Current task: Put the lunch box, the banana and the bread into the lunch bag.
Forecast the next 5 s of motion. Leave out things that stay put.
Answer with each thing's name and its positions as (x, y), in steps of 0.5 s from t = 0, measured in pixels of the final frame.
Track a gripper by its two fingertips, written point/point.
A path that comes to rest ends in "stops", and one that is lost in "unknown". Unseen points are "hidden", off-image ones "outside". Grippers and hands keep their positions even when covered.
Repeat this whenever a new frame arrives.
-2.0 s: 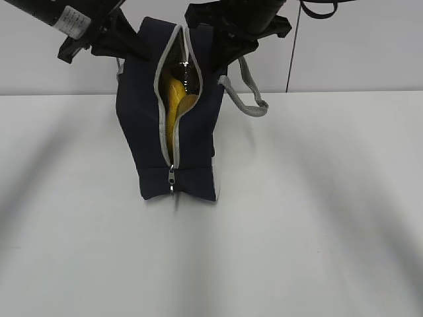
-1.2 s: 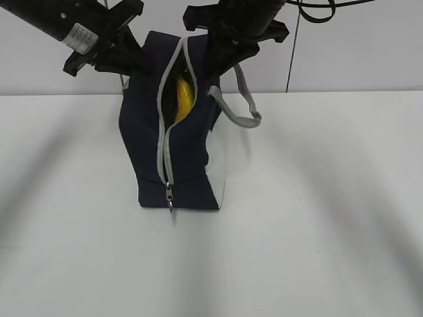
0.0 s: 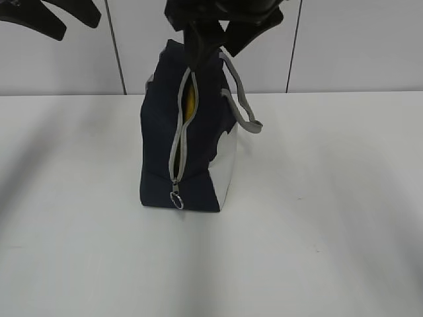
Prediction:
robot's left gripper: (68, 33)/(95, 23) (52, 70)/(80, 61) (54, 70)/(81, 61) (54, 68)/(80, 60) (56, 66)/(82, 59) stops
robot's right gripper: (202, 60)/(234, 48) (218, 118)/(249, 103) (243, 150)/(272, 133) (208, 202)/(232, 179) (190, 226)/(206, 204) (177, 218)/(189, 205) (174, 214)/(185, 201) (175, 214)/(184, 203) (176, 207)/(178, 205) (177, 200)/(177, 200) (175, 201)/(175, 201)

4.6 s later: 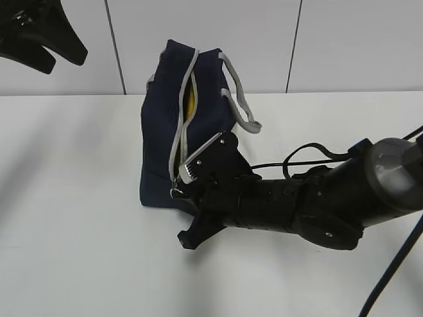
navy and white lunch bag: (188, 127) (188, 127) (188, 127) (189, 125) (186, 122) (184, 119) (187, 117) (190, 114) (192, 113) (188, 118) (184, 118)
robot's left gripper: (57, 66)/(82, 59) (57, 66)/(82, 59) (57, 66)/(82, 59) (57, 66)/(82, 59) (57, 65)/(83, 59) (58, 64)/(84, 58) (59, 62)/(84, 55) (61, 61)/(86, 54) (66, 59)/(90, 51) (68, 58)/(92, 50) (70, 57)/(93, 49)
robot's right gripper: (179, 202)/(179, 202) (175, 199)/(175, 199) (178, 177)/(178, 177) (168, 171)/(168, 171) (168, 139)/(168, 139) (162, 115)/(162, 115) (167, 110)/(167, 110) (180, 95)/(180, 95) (186, 67)/(186, 67) (175, 53)/(175, 53) (178, 60)/(178, 60)

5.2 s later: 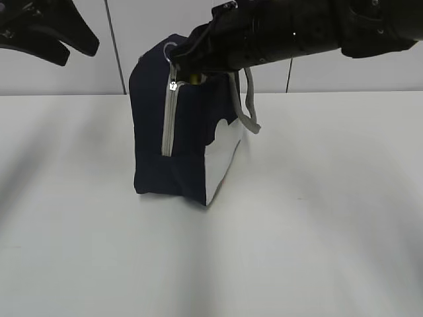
robot's left gripper: (72, 59)/(95, 51) (102, 75)/(121, 69) (128, 90)/(140, 88) (136, 93)/(147, 90) (149, 100)/(152, 99) (151, 100)/(151, 100) (151, 100)/(151, 100) (151, 105)/(151, 105) stops
robot's right gripper: (179, 55)/(179, 55) (180, 46)/(180, 46) (180, 46)/(180, 46) (181, 46)/(181, 46) (181, 46)/(181, 46) (180, 41)/(180, 41) (180, 17)/(180, 17) (199, 10)/(199, 10) (196, 9)/(196, 9) outside (194, 4)/(194, 4)

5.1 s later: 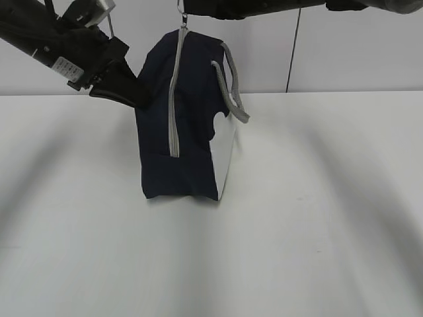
navy and white lunch bag: (186, 115) (186, 117) (188, 122) (188, 124) (188, 122) (168, 111) (166, 119) (172, 124) stops
robot's left gripper: (151, 106)/(151, 106) (150, 108)/(150, 108) (154, 113)/(155, 113) (153, 116)/(153, 116) (152, 110)/(157, 108) (144, 49)/(167, 37) (136, 78)/(159, 66) (162, 75)/(183, 52) (133, 40)/(158, 29) (167, 32)/(190, 25) (180, 45)/(197, 39)
robot's right gripper: (195, 5)/(195, 5) (207, 21)/(207, 21) (211, 40)/(211, 40) (221, 52)/(221, 52) (211, 48)/(211, 48) (208, 49)/(208, 49) (209, 48)/(209, 48) (213, 46)/(213, 46) (213, 46)/(213, 46) (212, 48)/(212, 48) (213, 50)/(213, 50)

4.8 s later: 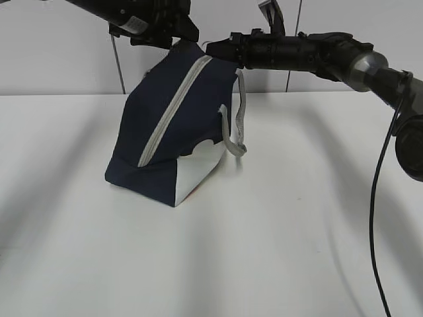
robot's left gripper: (178, 43)/(198, 37) (182, 44)/(195, 40) (187, 43)/(188, 43) (186, 40)/(187, 40) (189, 41)/(190, 40) (192, 40)/(193, 40) (187, 40)/(189, 39) (168, 33)/(190, 24) (152, 50)/(175, 46) (127, 42)/(152, 39) (83, 40)/(113, 36)
robot's right gripper: (213, 50)/(213, 50) (213, 50)/(213, 50) (213, 45)/(213, 45) (222, 44)/(222, 44) (223, 53)/(223, 53) (222, 74)/(222, 74) (221, 70)/(222, 71) (217, 58)/(230, 63) (217, 55)/(231, 59) (228, 9)/(242, 19) (263, 3)/(282, 13)

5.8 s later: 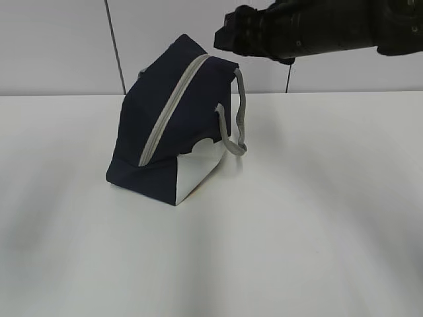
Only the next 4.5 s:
robot's right gripper: (220, 44)/(248, 48) (241, 79)/(273, 74) (269, 100)/(302, 89) (288, 149)/(320, 134) (313, 151)/(347, 131) outside outside stops

